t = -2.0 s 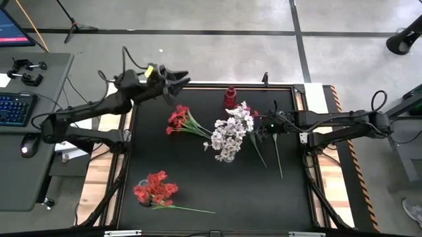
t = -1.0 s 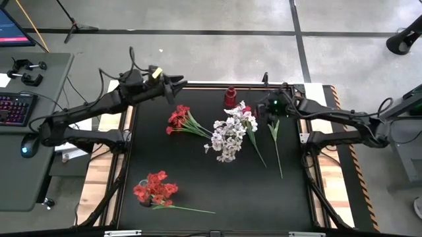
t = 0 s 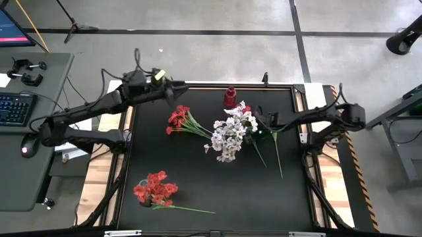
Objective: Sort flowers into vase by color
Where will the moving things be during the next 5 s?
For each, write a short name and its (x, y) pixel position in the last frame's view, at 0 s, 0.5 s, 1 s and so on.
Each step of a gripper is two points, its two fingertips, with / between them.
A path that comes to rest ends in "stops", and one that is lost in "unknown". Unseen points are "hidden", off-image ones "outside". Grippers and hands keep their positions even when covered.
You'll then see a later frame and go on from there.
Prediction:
coral-red flower bunch: (252, 130) (254, 123) (260, 111) (282, 73) (282, 73) (278, 76) (274, 79) (271, 82) stops
small red flower bunch: (155, 188) (155, 188) (155, 188) (155, 188) (155, 188) (155, 188) (155, 188) (155, 188) (156, 187) (156, 184) (160, 172)
clear glass vase: (145, 188) (145, 188) (145, 188) (145, 188) (145, 188) (145, 188) (145, 188) (145, 188) (145, 188) (146, 186) (151, 182)
left gripper: (189, 87)/(185, 82) (170, 89)/(170, 82) (156, 92)/(158, 83) (158, 98)/(159, 88) (183, 131)/(174, 101) (157, 175)/(151, 148) (135, 207)/(133, 185) (137, 199)/(133, 183) (147, 198)/(138, 183) (149, 193)/(141, 182) (154, 188)/(146, 177)
right gripper: (250, 143)/(251, 135) (254, 135)/(254, 129) (259, 122)/(259, 119) (272, 93)/(274, 90) (272, 93)/(274, 90) (269, 96)/(271, 93) (267, 99)/(268, 97) stops

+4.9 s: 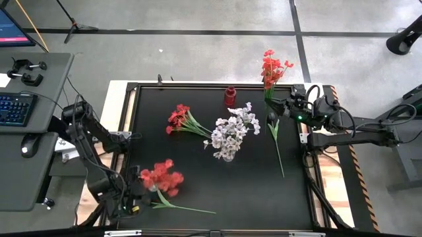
coral-red flower bunch: (272, 82) (272, 81) (272, 83) (271, 90) (270, 110) (259, 132) (211, 165) (154, 184) (150, 167) (144, 156) (138, 155)
small red flower bunch: (160, 178) (162, 153) (160, 149) stops
clear glass vase: (150, 184) (157, 175) stops
left gripper: (153, 190)/(144, 180) (159, 182)/(151, 169) (159, 183)/(150, 166) (158, 183)/(150, 162) (164, 162)/(159, 151) (166, 144)/(163, 140) (150, 137)/(149, 133) (146, 151)/(144, 149) (145, 142)/(144, 139) (145, 136)/(144, 133) (145, 132)/(144, 129)
right gripper: (265, 101)/(266, 98) (265, 101)/(266, 98) (265, 103)/(266, 100) (265, 112)/(267, 109) (267, 131)/(267, 128) (260, 152)/(260, 149) (219, 179)/(218, 175) (166, 192)/(166, 188) (155, 177)/(155, 174) (147, 168)/(147, 164) (145, 166)/(145, 162)

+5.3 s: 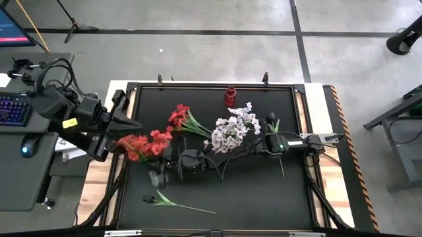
coral-red flower bunch: (137, 153) (136, 164) (134, 163) (131, 166) stops
left gripper: (143, 128)/(142, 125) (142, 126)/(141, 124) (138, 120)/(136, 118) (138, 118)/(137, 115) (137, 118)/(136, 115) (134, 114)/(133, 112) (142, 96)/(141, 94) (147, 90)/(145, 88) (150, 86)/(147, 84) stops
right gripper: (145, 164)/(146, 161) (145, 173)/(145, 170) (151, 177)/(153, 165) (173, 178)/(183, 157) (204, 205)/(207, 188) (239, 195)/(240, 179) (254, 151)/(255, 137) (249, 138)/(248, 125) (241, 131)/(239, 117) (227, 131)/(226, 117) (218, 134)/(216, 120)

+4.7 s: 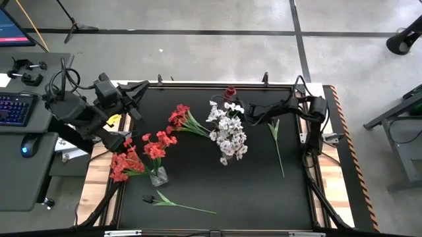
red flower bunch with long leaves: (187, 121) (187, 121) (185, 125) (185, 122) (187, 112) (189, 109) (189, 109) (189, 109) (189, 109) (188, 103) (188, 88)
black tulip: (197, 124) (197, 123) (196, 124) (196, 118) (200, 107) stops
right gripper: (222, 132)/(221, 117) (216, 136)/(215, 123) (216, 136)/(215, 130) (217, 130)/(217, 126) (221, 118)/(220, 110) (221, 118)/(219, 104) (216, 129)/(216, 115) (214, 132)/(214, 121) (212, 131)/(212, 124) (212, 123)/(213, 120) (217, 107)/(218, 104)

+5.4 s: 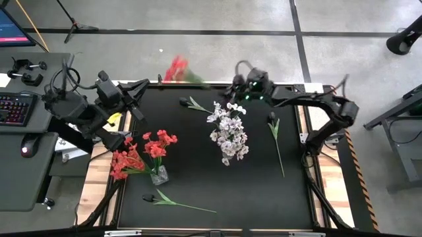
red flower bunch with long leaves: (187, 76) (217, 32) (206, 47) (164, 96) (135, 132) (132, 146) (117, 140) (115, 137) (125, 157) (135, 170) (135, 170)
small red flower bunch: (158, 149) (158, 149) (158, 149) (158, 149) (158, 149) (158, 149) (158, 149) (157, 148) (151, 147) stops
left gripper: (150, 82)/(148, 79) (189, 103)/(187, 99) (170, 87)/(168, 84) (157, 103)/(155, 100) (151, 108)/(150, 105) (150, 106)/(148, 103) (150, 106)/(148, 103) (146, 104)/(145, 101) (134, 98)/(132, 95) stops
right gripper: (221, 94)/(222, 91) (242, 65)/(243, 63) (239, 85)/(239, 82) (206, 134)/(206, 130) (175, 166)/(175, 162) (156, 180)/(156, 177) (143, 167)/(144, 164) (142, 166)/(142, 163) (145, 169)/(147, 159) (145, 169)/(148, 158) (143, 167)/(146, 153)

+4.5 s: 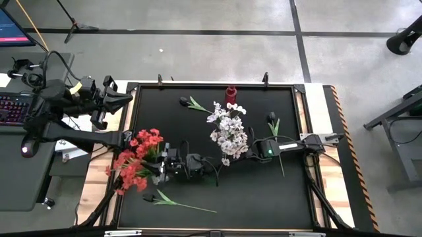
red flower bunch with long leaves: (135, 170) (135, 170) (134, 170) (133, 171) (133, 170) (133, 170) (133, 170) (133, 170) (133, 170) (133, 171) (137, 179)
right gripper: (145, 169)/(148, 158) (143, 167)/(146, 153) (143, 167)/(147, 152) (153, 175)/(156, 159) (163, 185)/(165, 169) (159, 184)/(162, 169) (155, 184)/(158, 169) (153, 184)/(156, 169) stops

